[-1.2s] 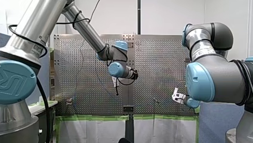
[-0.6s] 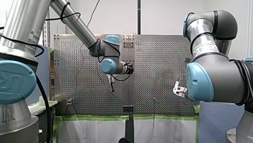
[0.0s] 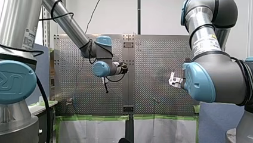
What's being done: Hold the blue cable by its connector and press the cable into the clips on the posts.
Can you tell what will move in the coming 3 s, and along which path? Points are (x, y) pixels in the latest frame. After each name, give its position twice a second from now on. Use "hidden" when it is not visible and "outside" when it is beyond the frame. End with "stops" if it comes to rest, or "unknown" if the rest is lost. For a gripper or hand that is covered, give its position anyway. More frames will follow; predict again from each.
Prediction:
robot's left gripper: (126, 68) (123, 78) stops
robot's right gripper: (177, 82) (175, 76) stops

